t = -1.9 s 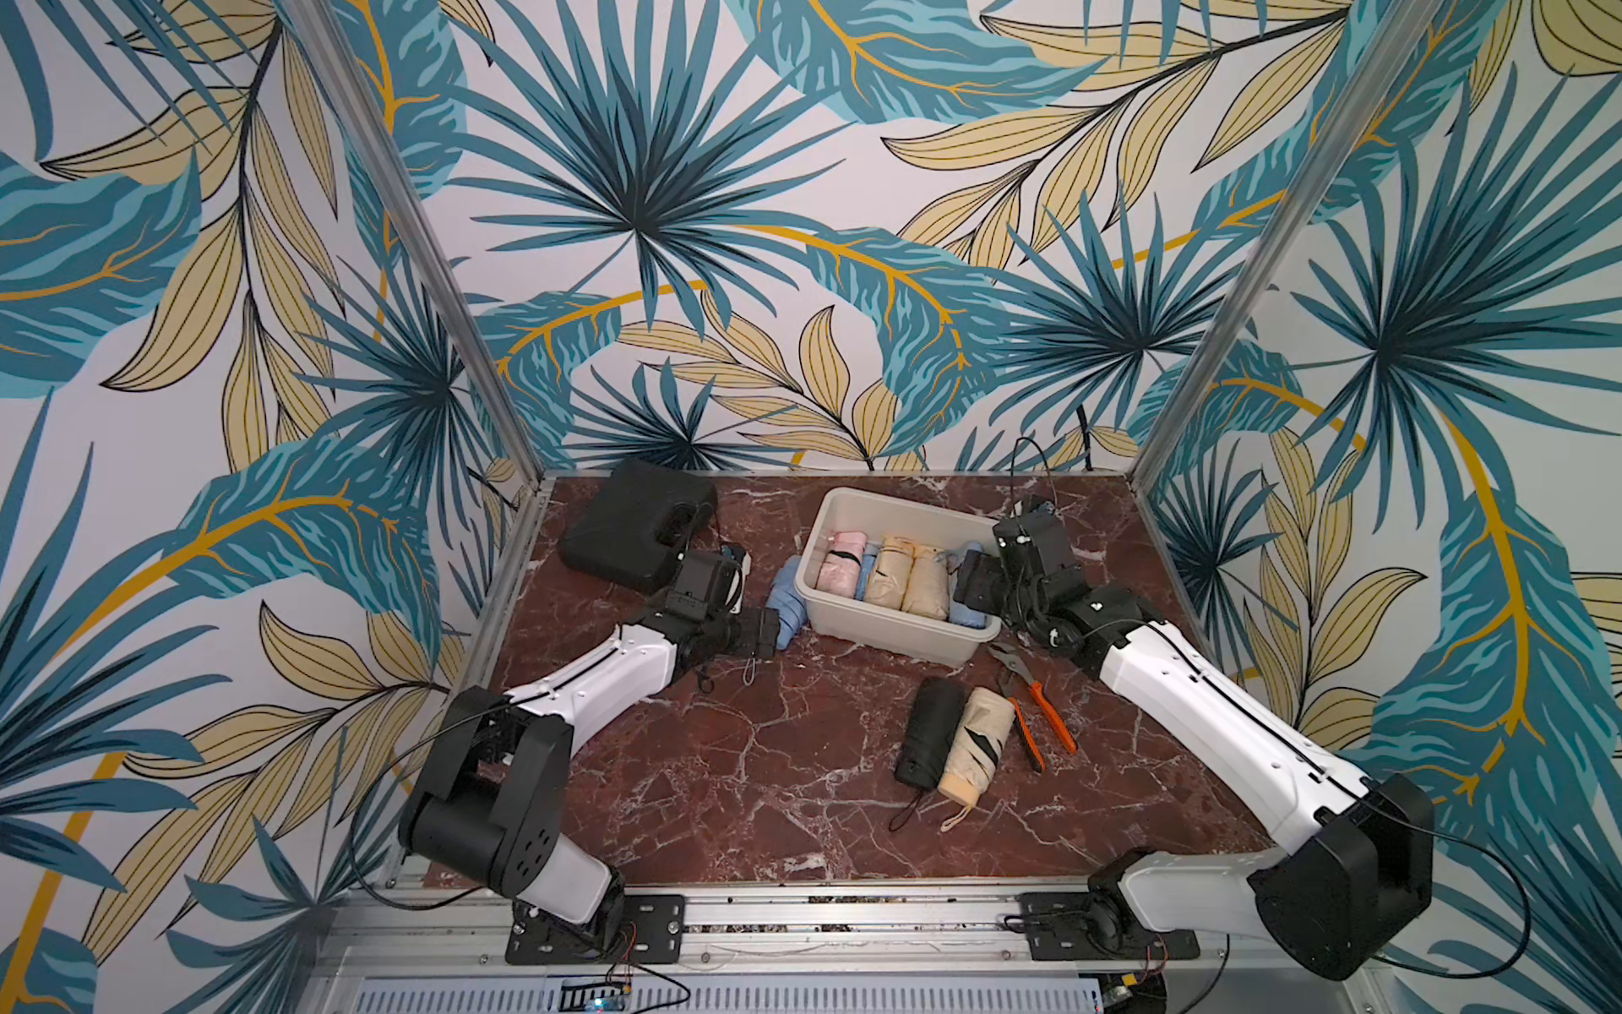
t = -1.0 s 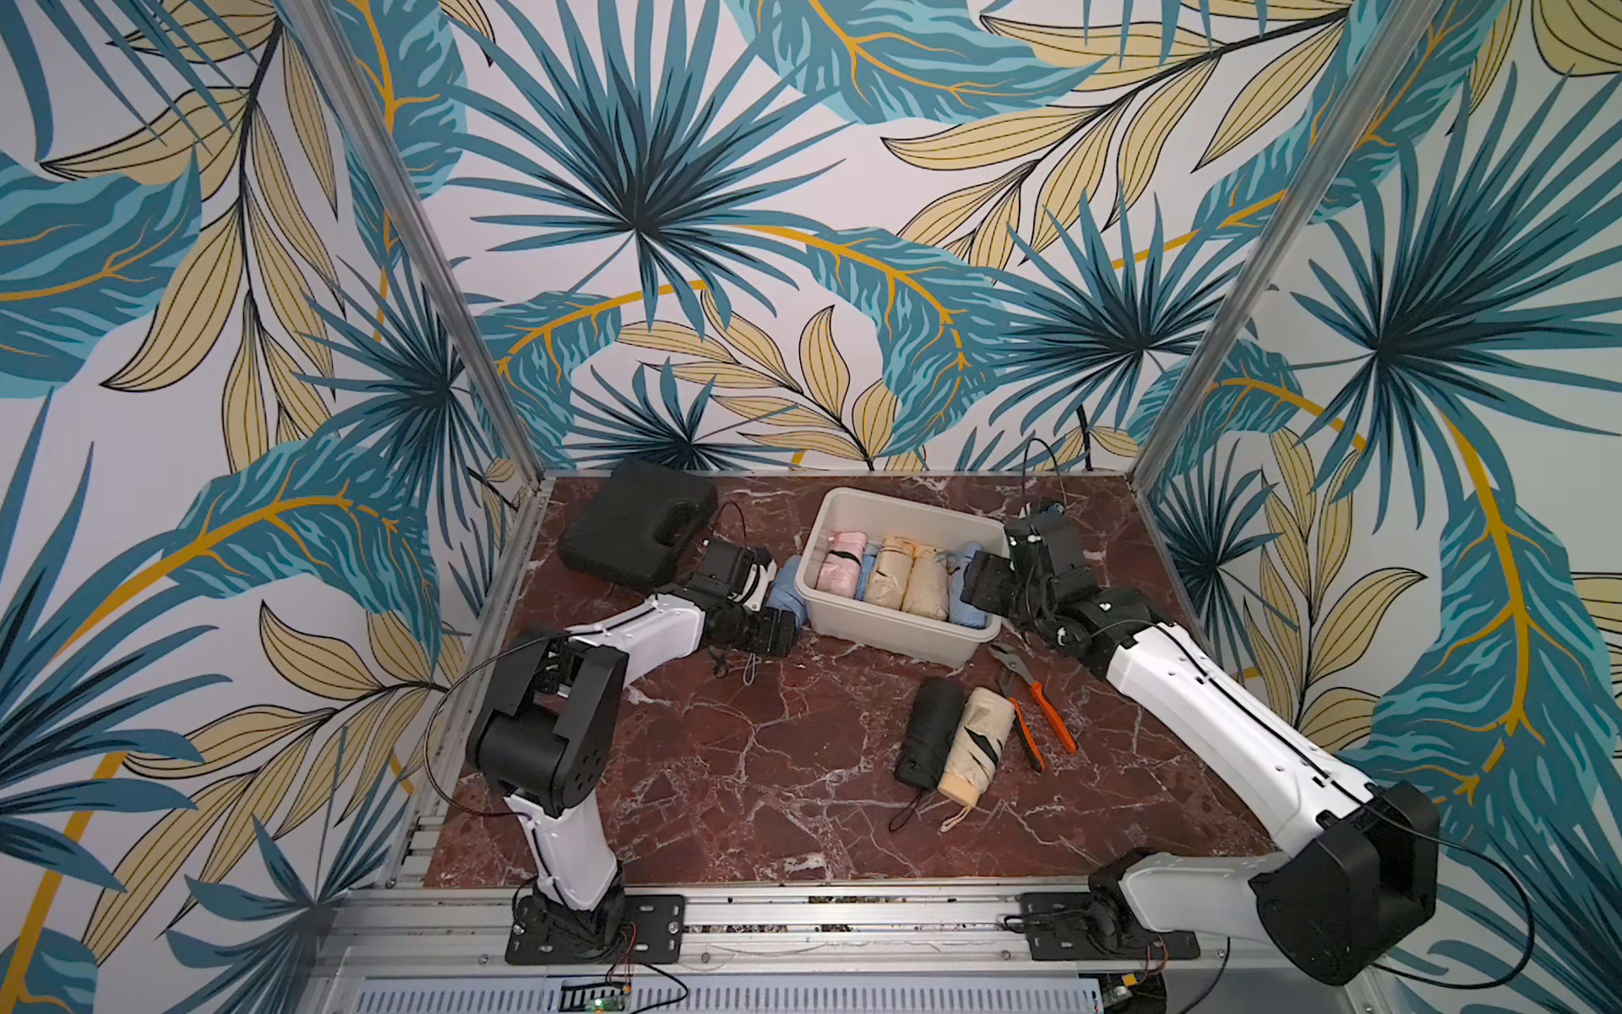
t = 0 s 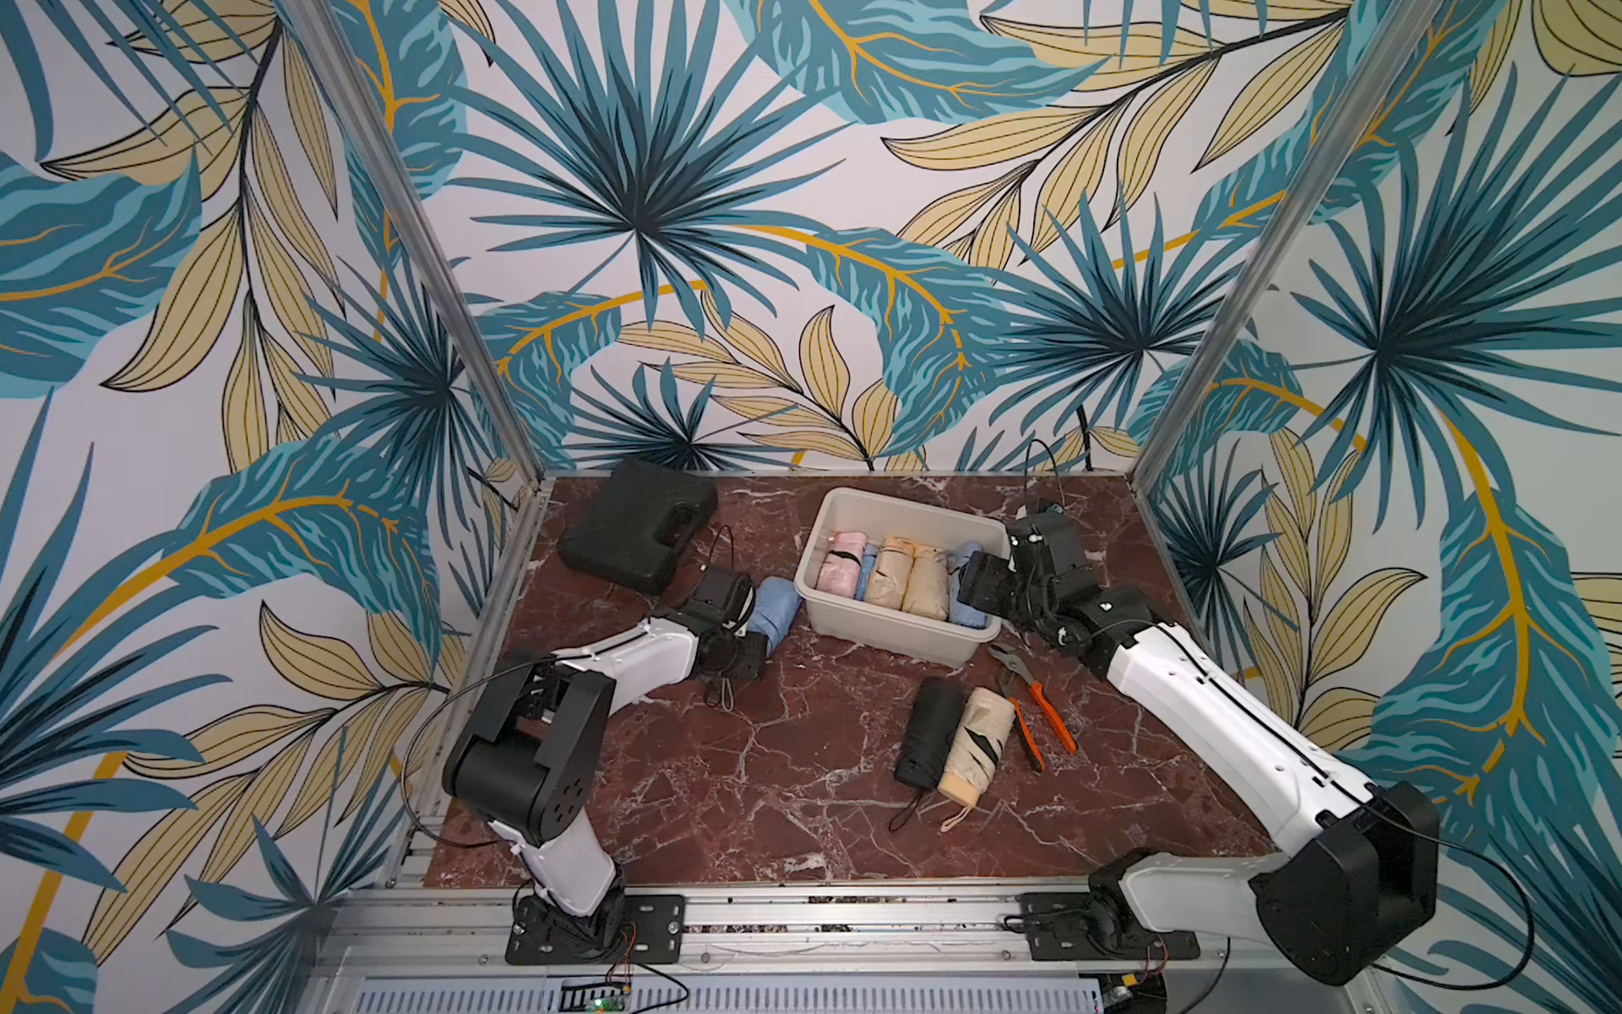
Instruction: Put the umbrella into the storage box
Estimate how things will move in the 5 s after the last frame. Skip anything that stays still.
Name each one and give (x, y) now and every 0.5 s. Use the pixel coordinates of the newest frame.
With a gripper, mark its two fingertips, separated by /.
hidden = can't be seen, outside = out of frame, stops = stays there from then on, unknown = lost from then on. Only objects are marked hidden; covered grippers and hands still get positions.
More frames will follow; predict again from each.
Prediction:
light blue folded umbrella: (770, 613) (770, 639) (770, 652) (775, 654) (781, 656) (788, 657) (791, 656) (794, 656) (796, 668) (820, 625) (879, 553)
robot's left gripper: (730, 657)/(764, 661) (730, 668)/(764, 669) (727, 679)/(760, 681) (734, 673)/(767, 674) (738, 673)/(770, 675) (739, 673)/(770, 674) (738, 673)/(769, 673) (733, 660)/(769, 659) (660, 616)/(716, 599) (646, 602)/(698, 581) (676, 604)/(725, 591)
robot's right gripper: (963, 572)/(1012, 587) (943, 554)/(989, 561) (923, 547)/(965, 542) (844, 616)/(869, 581) (810, 659)/(814, 604) (781, 691)/(787, 637) (778, 674)/(786, 635) (782, 662)/(786, 645) (798, 671)/(803, 654) (823, 641)/(833, 626) (871, 569)/(887, 564)

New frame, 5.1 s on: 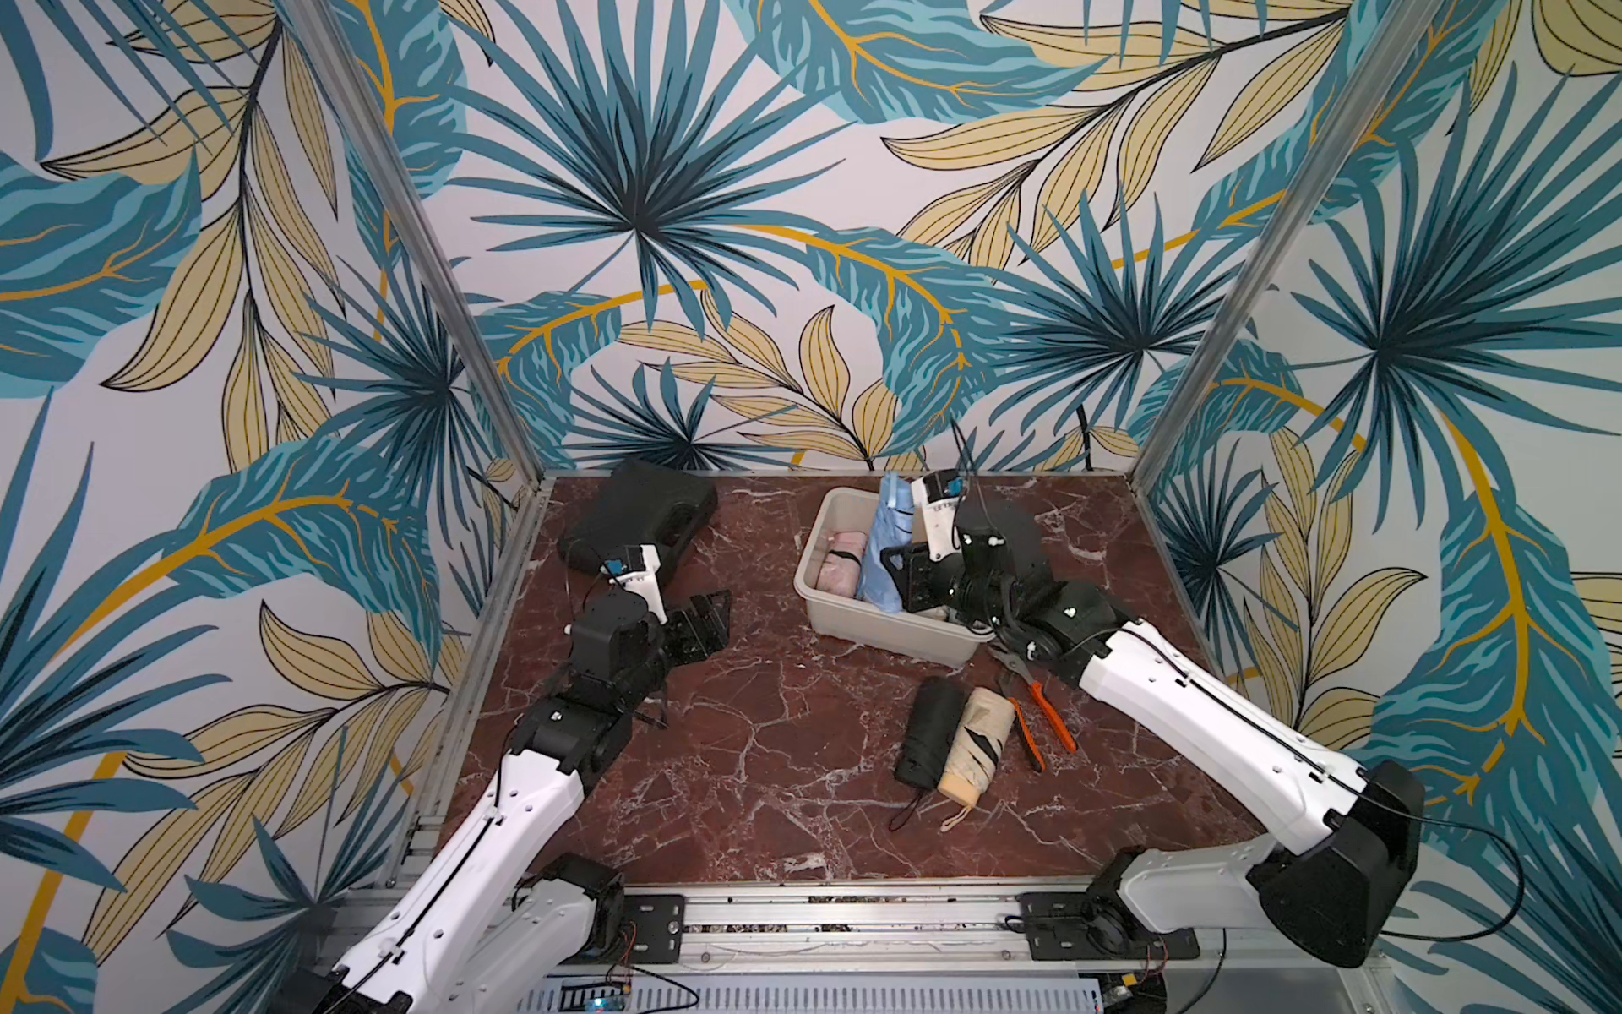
light blue folded umbrella: (887, 542) (869, 542) (852, 548) (842, 561) stops
black folded umbrella: (928, 733) (928, 733) (928, 733) (928, 733) (928, 733) (928, 733) (928, 733) (928, 733) (921, 733) (868, 737) (846, 740)
robot's left gripper: (680, 606)/(728, 593) (714, 592)/(759, 583) (735, 589)/(780, 584) (754, 605)/(801, 602) (822, 666)/(877, 679) (865, 681)/(920, 704) (898, 685)/(953, 710) (905, 704)/(958, 734) (904, 722)/(943, 747) (836, 735)/(863, 763) (828, 690)/(883, 719)
robot's right gripper: (884, 555)/(900, 551) (880, 511)/(892, 519) (844, 556)/(856, 564) (836, 556)/(870, 573) (893, 527)/(938, 538) (953, 544)/(1020, 549) (980, 551)/(1051, 560) (991, 552)/(1064, 564) (996, 555)/(1069, 567) (995, 552)/(1068, 560) (960, 542)/(1025, 522)

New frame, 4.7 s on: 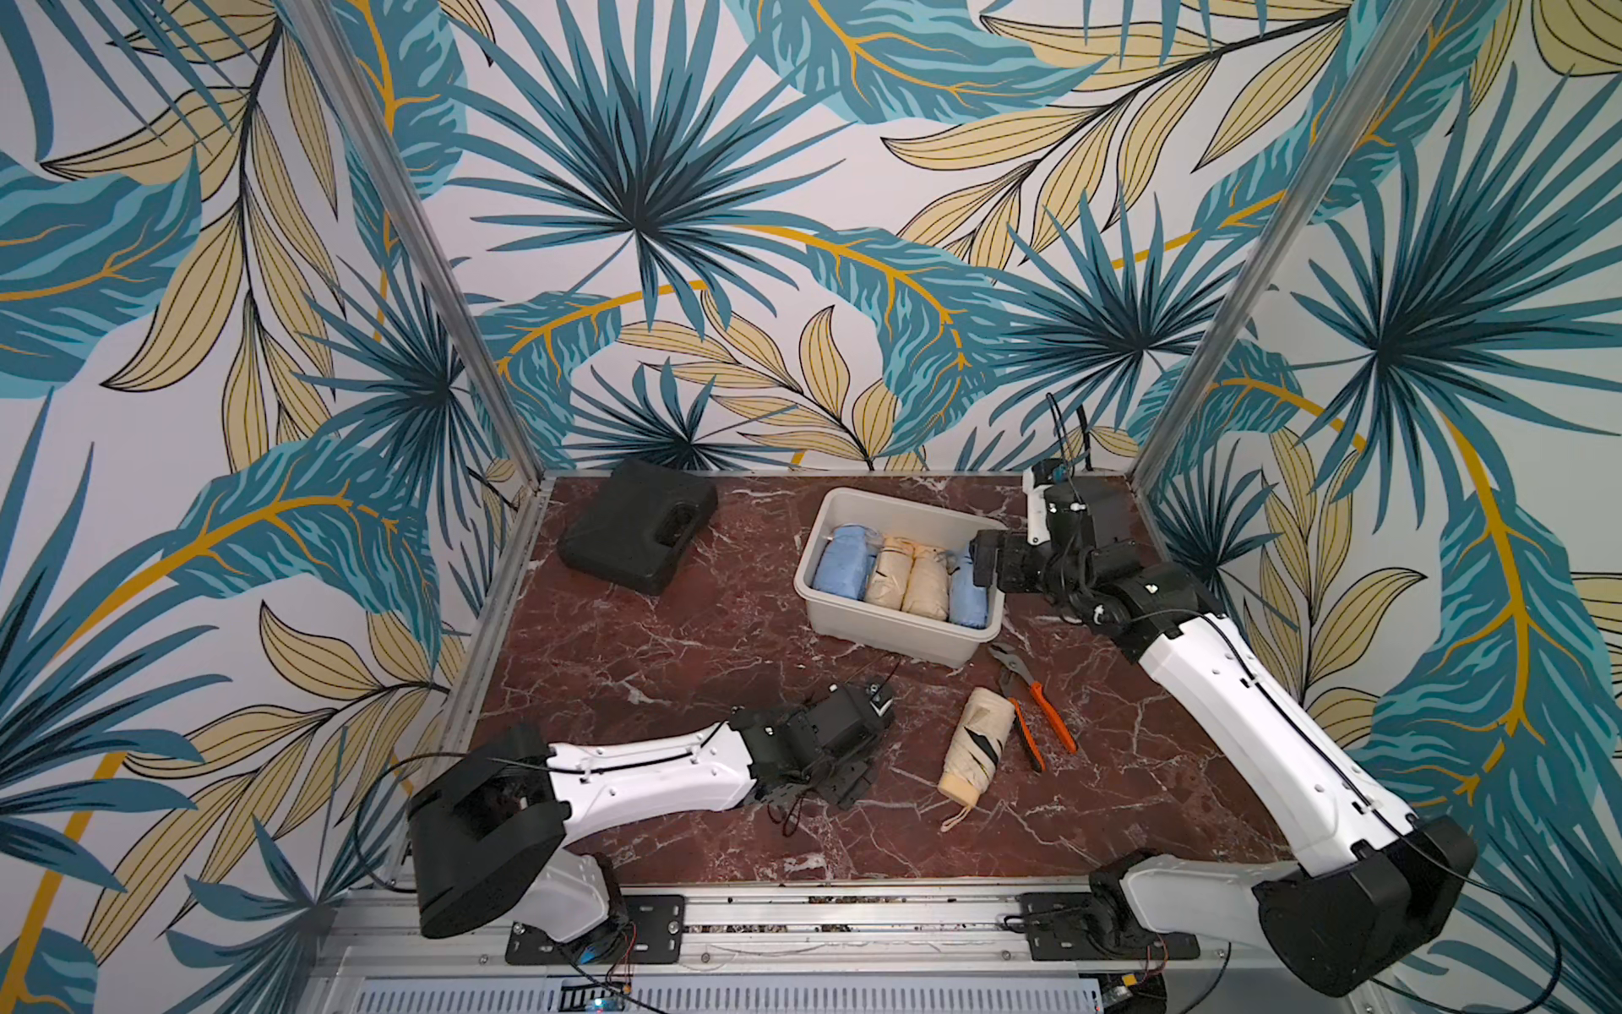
black folded umbrella: (847, 740) (845, 740) (844, 740) (844, 740) (844, 740) (844, 740) (856, 718) (871, 638) (890, 549) (905, 556) (915, 570)
robot's left gripper: (825, 727)/(866, 771) (787, 683)/(842, 683) (699, 665)/(745, 634) (658, 679)/(702, 640) (643, 683)/(686, 641) (639, 692)/(682, 649) (637, 691)/(679, 647) (644, 686)/(687, 643) (670, 654)/(718, 618) (706, 616)/(757, 591) (721, 612)/(772, 591)
robot's right gripper: (973, 546)/(1043, 546) (946, 569)/(999, 528) (894, 700)/(901, 630) (865, 763)/(841, 699) (853, 782)/(825, 725) (845, 766)/(829, 733) (849, 748)/(840, 715) (849, 643)/(864, 616) (871, 528)/(900, 527) (915, 542)/(942, 550) (906, 556)/(939, 570)

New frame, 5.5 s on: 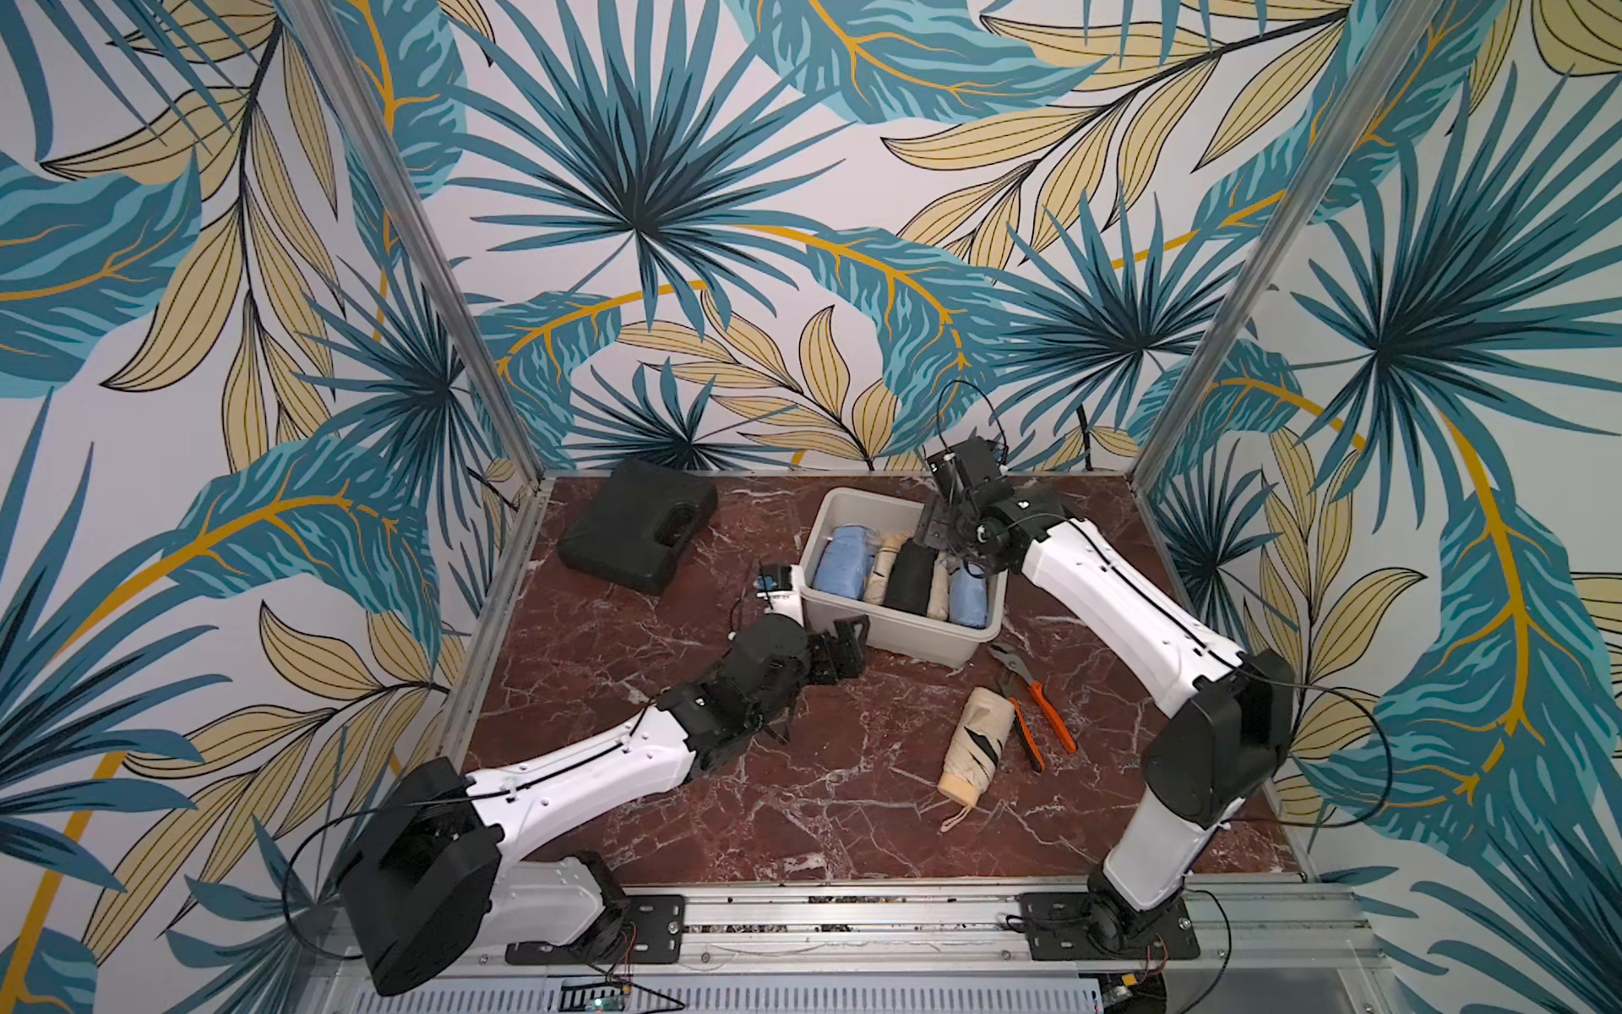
beige folded umbrella with black markings: (976, 745) (976, 745) (976, 745) (976, 745) (974, 743) (953, 737) (936, 725) (918, 709) (900, 692) (901, 670) (902, 649)
robot's left gripper: (810, 624)/(868, 622) (928, 682)/(988, 719) (944, 719)/(1000, 766) (945, 737)/(998, 787) (944, 740)/(986, 778) (932, 749)/(951, 770) (899, 732)/(912, 760) (891, 689)/(891, 720) (864, 669)/(858, 696) (869, 664)/(862, 690) (856, 629)/(853, 693)
robot's right gripper: (932, 524)/(983, 540) (1033, 530)/(1094, 546) (1069, 536)/(1131, 556) (1071, 541)/(1133, 561) (1074, 542)/(1135, 563) (1068, 542)/(1130, 562) (1035, 539)/(1098, 550) (933, 570)/(980, 559) (898, 671)/(926, 634) (890, 708)/(901, 675) (888, 701)/(893, 685)

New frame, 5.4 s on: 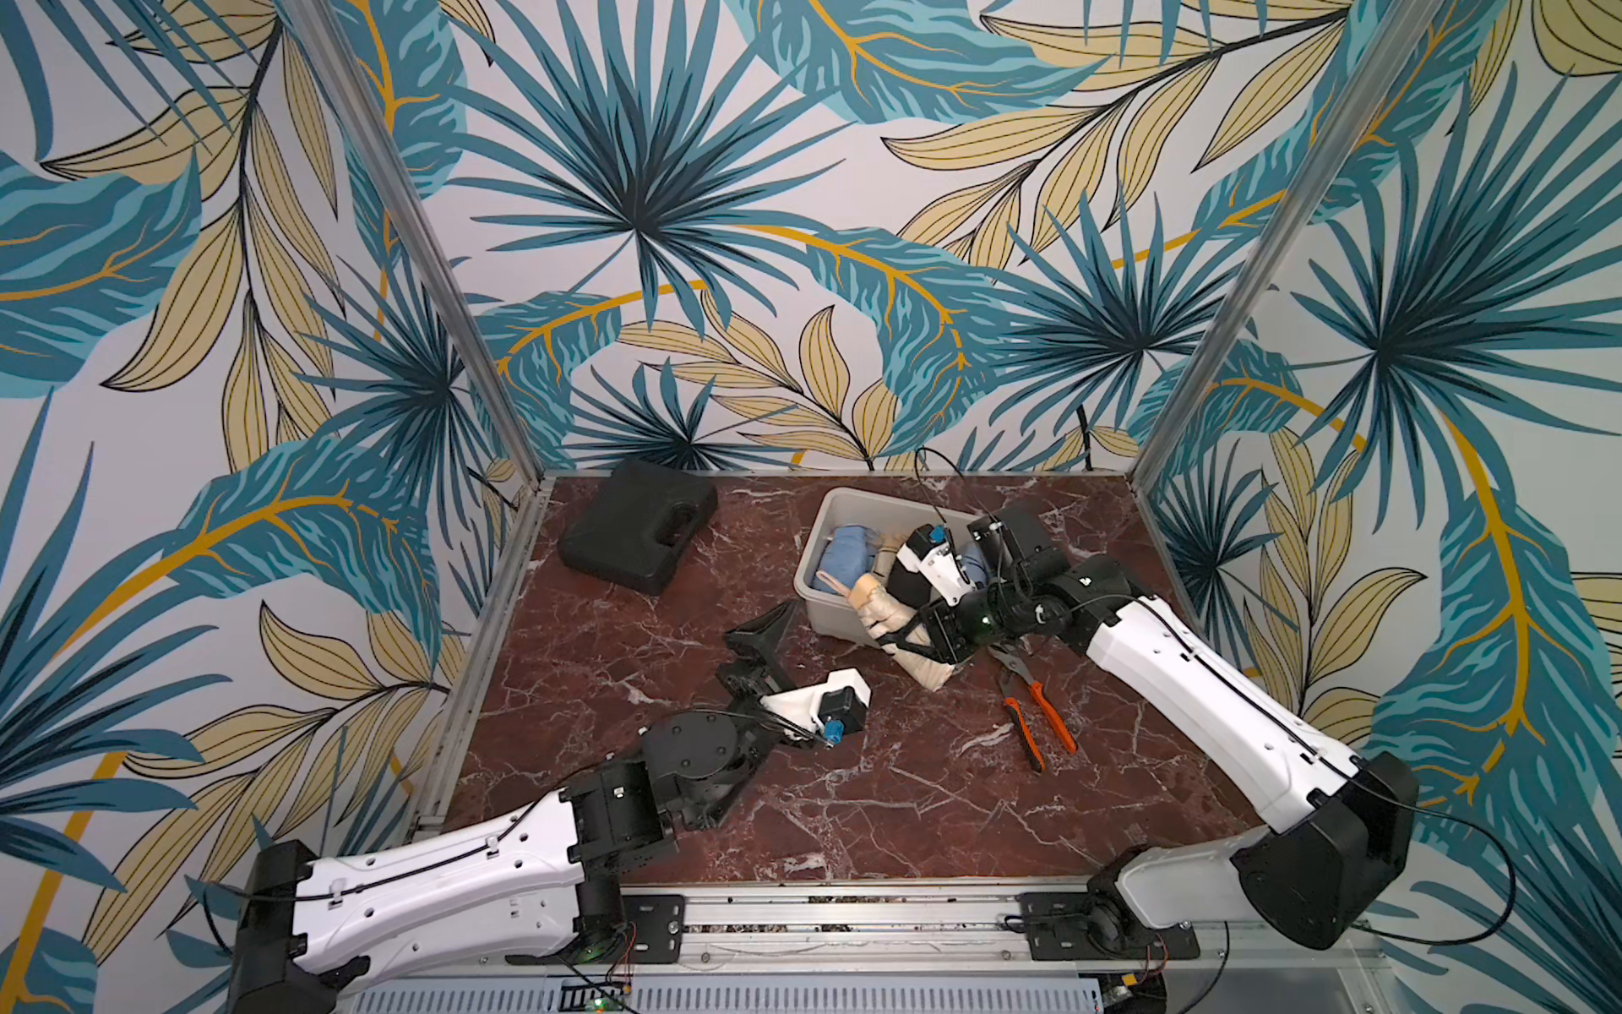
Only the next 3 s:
beige folded umbrella with black markings: (902, 631) (892, 606) (882, 581) (874, 560) stops
robot's left gripper: (796, 603)/(841, 668) (748, 590)/(823, 631) (719, 594)/(799, 608) (683, 584)/(758, 577) (577, 614)/(647, 588) (576, 619)/(645, 602) (593, 628)/(657, 622)
robot's right gripper: (898, 642)/(911, 634) (899, 562)/(914, 571) (878, 551)/(892, 562) (909, 526)/(954, 548) (1074, 589)/(1145, 612) (1032, 607)/(1097, 618) (1017, 603)/(1079, 607)

